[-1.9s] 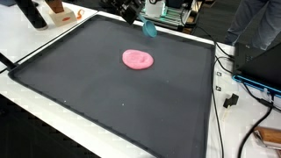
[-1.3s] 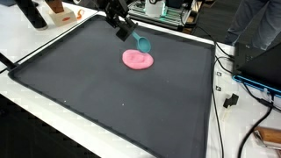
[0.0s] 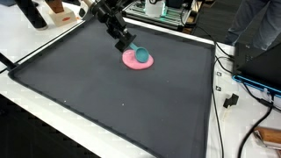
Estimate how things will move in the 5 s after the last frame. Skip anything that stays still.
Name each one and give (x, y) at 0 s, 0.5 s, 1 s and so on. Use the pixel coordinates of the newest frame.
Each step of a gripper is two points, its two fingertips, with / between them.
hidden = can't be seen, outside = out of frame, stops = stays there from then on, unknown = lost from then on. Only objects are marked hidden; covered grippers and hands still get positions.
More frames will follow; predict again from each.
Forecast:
teal scoop with black grip block: (138, 52) (138, 53) (137, 53) (137, 53) (137, 54) (137, 53) (137, 53) (137, 52) (139, 43) (141, 32) (143, 22)
gripper: (126, 43)/(130, 39) (125, 43)/(129, 40) (125, 44)/(128, 40) (124, 45)/(128, 42) (123, 45)/(127, 42) (124, 45)/(128, 42) (124, 45)/(127, 42) (125, 43)/(129, 41) (126, 32)/(132, 29) (128, 8)/(137, 5) outside

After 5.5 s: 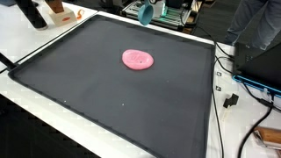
teal scoop with black grip block: (146, 12) (143, 13) (138, 19) (131, 23) (129, 27) (126, 29) (124, 29) (124, 30) (124, 32) (123, 34) (122, 36)
gripper: outside outside outside (137, 3)/(142, 15) (136, 14)/(139, 27) (133, 20)/(135, 32) (132, 21)/(132, 33) (131, 22)/(132, 35) (130, 24)/(131, 36) (128, 26)/(131, 38) (125, 25)/(130, 37)

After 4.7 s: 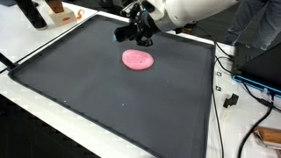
teal scoop with black grip block: (122, 36) (122, 36) (130, 38) (137, 42) (145, 46) (151, 50) (151, 53) (150, 55) stops
gripper: (127, 27)/(130, 39) (126, 23)/(131, 35) (129, 20)/(137, 30) (132, 25)/(142, 31) (137, 32)/(147, 33) (140, 36)/(149, 35) (140, 40)/(148, 38) (139, 42)/(146, 38) (138, 42)/(145, 39) (138, 43)/(145, 40) (139, 44)/(145, 41)

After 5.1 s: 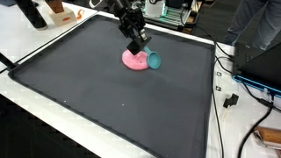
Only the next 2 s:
teal scoop with black grip block: (150, 57) (149, 56) (148, 53) (144, 45) (139, 36)
gripper: (139, 44)/(145, 41) (138, 44)/(145, 41) (137, 39)/(143, 37) (135, 28)/(143, 28) (132, 14)/(141, 17)

